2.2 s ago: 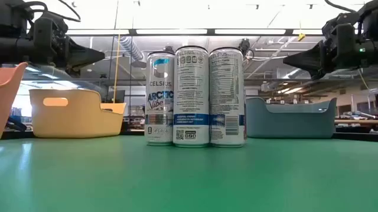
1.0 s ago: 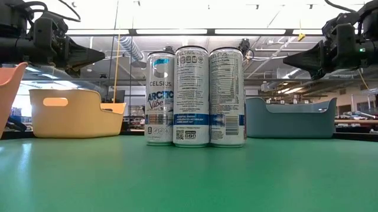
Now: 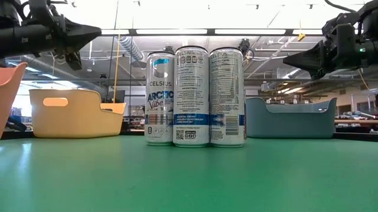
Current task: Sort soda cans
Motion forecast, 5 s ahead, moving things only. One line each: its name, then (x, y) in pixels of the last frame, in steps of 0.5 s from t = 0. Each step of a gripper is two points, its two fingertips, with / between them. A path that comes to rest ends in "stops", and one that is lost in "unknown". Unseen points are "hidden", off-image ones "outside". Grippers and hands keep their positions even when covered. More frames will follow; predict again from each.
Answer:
robot's left gripper: (102, 32)/(102, 31) (108, 17)/(107, 16) (139, 29)/(139, 28) (162, 36)/(159, 29) (161, 50)/(156, 34) (172, 31)/(175, 18) (168, 53)/(173, 44) (170, 82)/(176, 77) (172, 87)/(176, 82) (173, 94)/(175, 90) (165, 94)/(167, 91)

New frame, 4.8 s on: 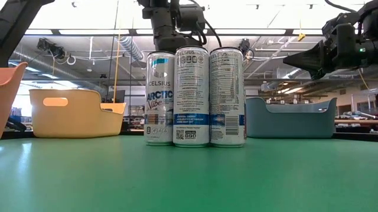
small silver and blue can: hidden hidden (144, 67) (122, 75) (109, 85) (109, 95) (109, 105) (109, 111) (111, 113) (113, 114) (114, 114)
robot's left gripper: (173, 94)/(175, 91) (165, 68)/(169, 65) (137, 55)/(145, 54) (120, 60)/(130, 60) (94, 78)/(105, 80) (94, 92)/(105, 93) (96, 97)/(108, 98) (106, 99)/(118, 98) (110, 103)/(122, 103) (106, 104)/(122, 104) (104, 95)/(119, 96)

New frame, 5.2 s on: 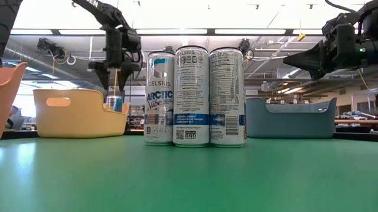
robot's left gripper: (106, 88)/(121, 90) (120, 76)/(128, 76) (129, 86)/(129, 86) (122, 104)/(122, 104) (117, 108)/(117, 108) (120, 108)/(120, 108) (124, 111)/(124, 111) (115, 109)/(115, 109) (115, 110)/(115, 110) (107, 105)/(107, 105) (101, 104)/(102, 104)

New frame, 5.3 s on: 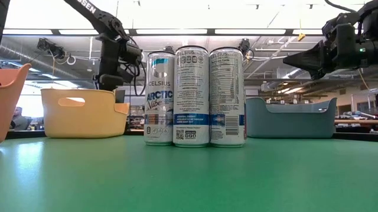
yellow plastic basket: (84, 114) (84, 114) (84, 114) (84, 114) (84, 114) (84, 114) (85, 113) (88, 113) (93, 114) stops
robot's left gripper: (100, 104)/(102, 105) (87, 114)/(91, 118) (91, 111)/(93, 114) (108, 91)/(108, 91) (99, 105)/(99, 105) (102, 109)/(102, 109) (97, 114)/(97, 114) (113, 116)/(113, 116) (139, 101)/(139, 101) (127, 79)/(127, 79) (119, 98)/(119, 97)
robot's right gripper: (283, 62)/(283, 62) (283, 62)/(283, 62) (283, 62)/(283, 62) (283, 62)/(283, 62) (283, 62)/(283, 62) (283, 54)/(283, 54) (284, 50)/(284, 50) (286, 43)/(286, 43) (272, 17)/(272, 17) (243, 8)/(243, 9) (233, 17)/(233, 17)

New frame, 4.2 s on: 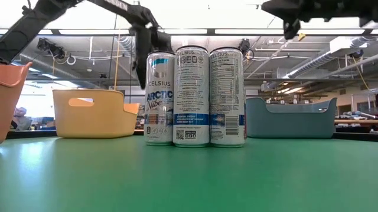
robot's left gripper: (141, 87)/(141, 87) (121, 91)/(121, 91) (112, 101)/(114, 101) (107, 110)/(110, 111) (117, 87)/(117, 87) (103, 71)/(103, 71) (124, 37)/(124, 37) (127, 12)/(127, 12) (125, 15)/(125, 15) stops
robot's right gripper: (260, 6)/(260, 6) (237, 14)/(237, 14) (232, 14)/(232, 15) (232, 14)/(232, 14) (228, 5)/(228, 5) outside (133, 17)/(135, 21) (110, 60)/(116, 64) (108, 88)/(114, 90) (107, 88)/(112, 90) (102, 80)/(107, 84)

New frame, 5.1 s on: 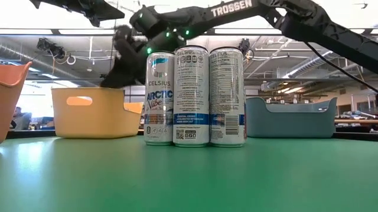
yellow plastic basket: (96, 113) (118, 113) (130, 112) (134, 112) stops
robot's left gripper: (125, 16)/(125, 16) (125, 17)/(125, 17) (126, 22)/(126, 22) (126, 19)/(126, 19) (126, 20)/(126, 20) (126, 21)/(126, 21) (129, 34)/(129, 34) (141, 49)/(141, 49) (153, 49)/(153, 49) (154, 86)/(154, 86) (164, 112)/(163, 112)
robot's right gripper: (101, 88)/(107, 91) (119, 102)/(121, 103) (133, 107)/(134, 108) (134, 94)/(135, 95) (141, 70)/(148, 73) (159, 93)/(165, 96) (145, 89)/(150, 93) (182, 52)/(182, 53) (202, 17)/(202, 17) (214, 30)/(214, 30) (217, 32)/(217, 32)

